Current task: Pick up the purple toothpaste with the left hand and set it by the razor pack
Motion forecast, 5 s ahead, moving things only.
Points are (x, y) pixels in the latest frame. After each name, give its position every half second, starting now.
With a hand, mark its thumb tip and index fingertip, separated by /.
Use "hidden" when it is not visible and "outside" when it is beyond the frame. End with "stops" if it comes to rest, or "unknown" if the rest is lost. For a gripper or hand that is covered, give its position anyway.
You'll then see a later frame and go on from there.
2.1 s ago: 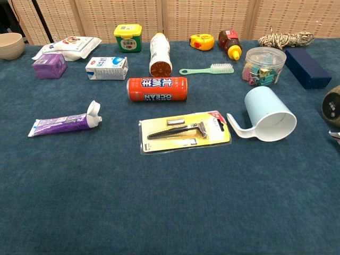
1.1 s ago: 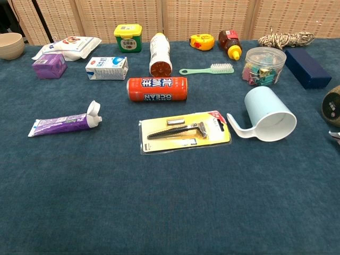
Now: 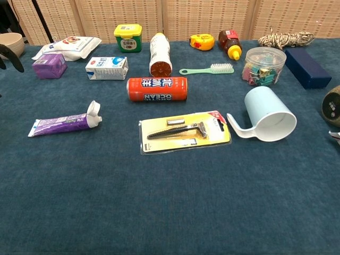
purple toothpaste tube: (68, 123) (68, 123) (68, 123) (68, 123) (68, 123) (63, 120) (55, 102) (53, 63) (78, 49) (104, 52) (123, 55)
left robot hand: (1, 96)/(23, 71) (41, 114)/(60, 92) (65, 127)/(80, 106) (77, 127)/(90, 107) (78, 128)/(88, 111) (75, 123)/(85, 109) (67, 106)/(80, 92) (65, 68)/(81, 52) (90, 53)/(107, 38) (116, 56)/(134, 43) (134, 60)/(153, 48)
right robot hand: outside outside outside outside outside outside outside outside (316, 99)/(282, 19) (296, 107)/(261, 23) (268, 111)/(232, 22)

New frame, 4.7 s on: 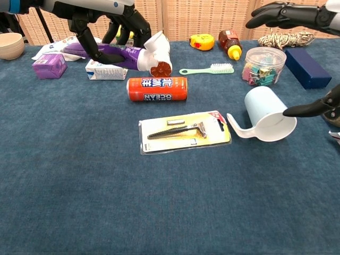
purple toothpaste tube: (114, 55) (129, 56) (144, 57) (147, 59) (146, 62) (144, 63) (141, 63) (137, 63) (134, 62) (133, 64) (134, 69)
left robot hand: (124, 59)/(142, 47) (140, 60)/(160, 49) (154, 62)/(175, 52) (159, 65)/(180, 55) (159, 68)/(179, 59) (157, 69)/(177, 60) (154, 69)/(174, 60) (150, 69)/(169, 61) (146, 69)/(166, 61) (147, 71)/(166, 63) (147, 76)/(166, 69)
right robot hand: (284, 113)/(247, 26) (257, 109)/(221, 19) (231, 108)/(195, 16) (217, 116)/(180, 28) (214, 122)/(177, 40) (216, 128)/(181, 51) (222, 131)/(187, 57) (229, 131)/(193, 60) (231, 134)/(196, 65) (227, 132)/(191, 62) (224, 127)/(188, 55)

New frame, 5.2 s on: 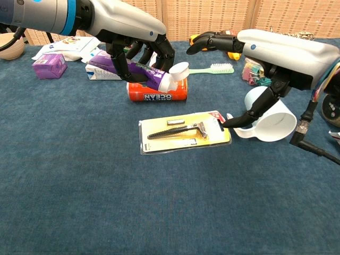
purple toothpaste tube: (134, 71) (137, 68) (136, 64) (137, 62) (137, 58) (129, 53) (119, 47) (116, 42) (128, 40) (142, 43) (157, 46)
left robot hand: (147, 78)/(166, 71) (150, 74)/(169, 67) (149, 70)/(168, 62) (150, 67)/(170, 59) (150, 63)/(170, 54) (141, 57)/(159, 47) (132, 50)/(148, 39) (129, 44)/(145, 32) (140, 43)/(157, 30) (155, 47)/(171, 34) (171, 50)/(186, 36)
right robot hand: (223, 125)/(188, 53) (224, 131)/(188, 60) (224, 135)/(187, 64) (221, 136)/(186, 74) (220, 134)/(187, 77) (228, 124)/(199, 46) (237, 94)/(216, 40) (274, 10)/(230, 35) (307, 2)/(241, 27) (314, 0)/(251, 16) (297, 0)/(245, 7)

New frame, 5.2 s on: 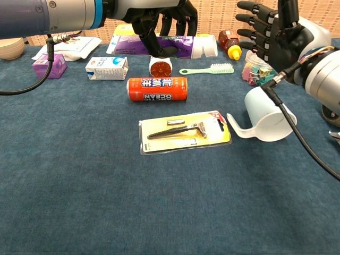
purple toothpaste tube: (163, 46) (180, 50) (188, 55) (194, 57) (197, 59) (200, 59) (202, 55) (202, 53) (191, 54) (165, 67) (139, 93)
left robot hand: (177, 50)/(192, 36) (195, 54)/(209, 41) (203, 59)/(217, 46) (210, 62)/(223, 48) (212, 63)/(226, 50) (216, 64)/(229, 50) (219, 58)/(232, 45) (219, 56)/(232, 43) (208, 57)/(221, 44) (181, 71)/(195, 58) (153, 90)/(167, 80)
right robot hand: (286, 0)/(238, 5) (276, 0)/(237, 11) (275, 0)/(235, 10) (281, 0)/(236, 6) (280, 0)/(234, 6) (279, 0)/(233, 4) (280, 0)/(234, 5) (284, 0)/(237, 5) (290, 0)/(244, 3) (305, 0)/(259, 0) (324, 0)/(277, 0)

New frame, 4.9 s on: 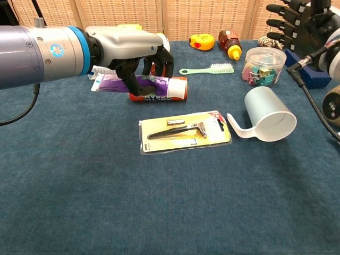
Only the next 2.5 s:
purple toothpaste tube: (140, 86) (135, 122) stops
left robot hand: (155, 89)/(168, 78) (143, 93)/(164, 89) (107, 62)/(134, 48) (27, 22)/(56, 16) outside outside
right robot hand: (320, 0)/(274, 0) (339, 0)/(287, 0) (335, 6)/(312, 0) (314, 31)/(324, 0) outside outside

